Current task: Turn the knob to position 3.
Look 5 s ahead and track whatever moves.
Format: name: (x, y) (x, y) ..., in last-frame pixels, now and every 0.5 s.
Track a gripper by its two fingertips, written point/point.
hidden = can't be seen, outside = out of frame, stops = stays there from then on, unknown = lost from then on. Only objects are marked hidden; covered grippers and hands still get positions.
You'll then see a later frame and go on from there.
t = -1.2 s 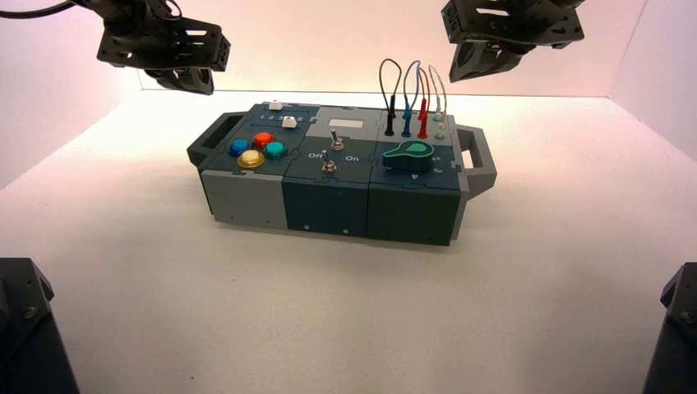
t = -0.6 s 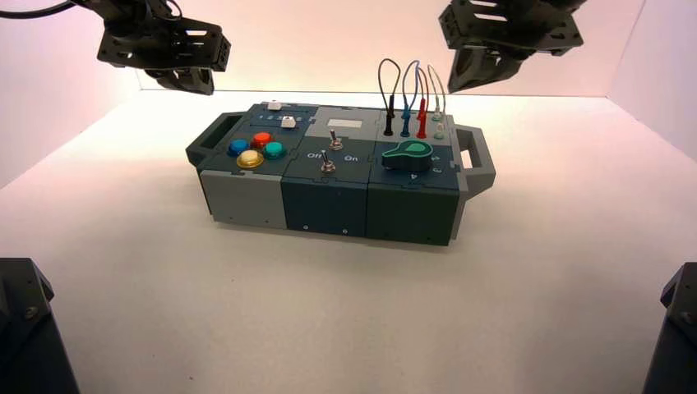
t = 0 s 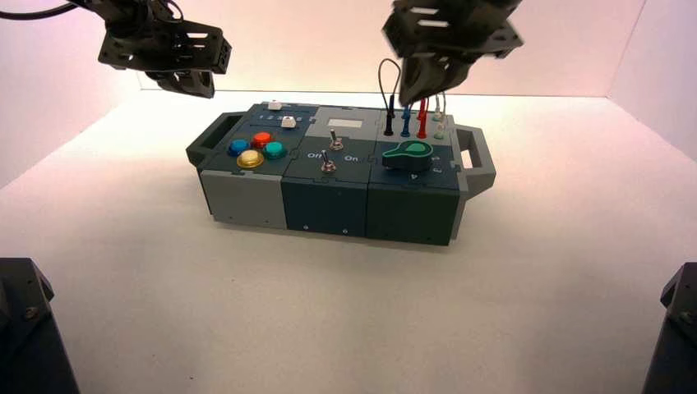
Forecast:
robot's right gripper: (411, 89)/(411, 89) (386, 123)/(386, 123) (386, 143)/(386, 143) (391, 163)/(391, 163) (405, 163)/(405, 163) (409, 160)/(410, 160) (417, 171)/(418, 171) (420, 175)/(420, 175) (430, 172)/(431, 172) (430, 171)/(430, 171) (418, 141)/(418, 141)

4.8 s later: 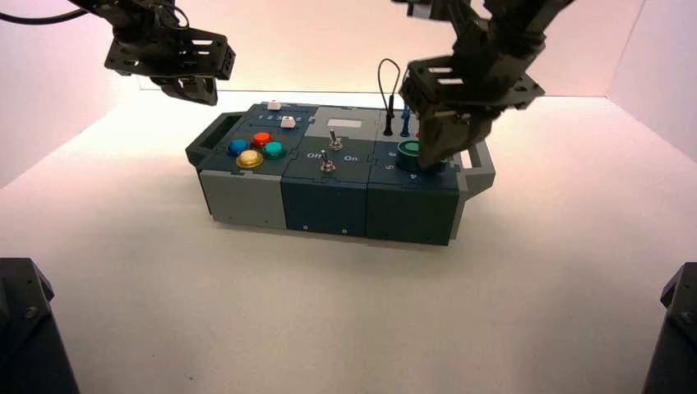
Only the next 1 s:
robot's right gripper: (426, 160)/(427, 160) (417, 112)/(417, 112) (465, 61)/(466, 61)

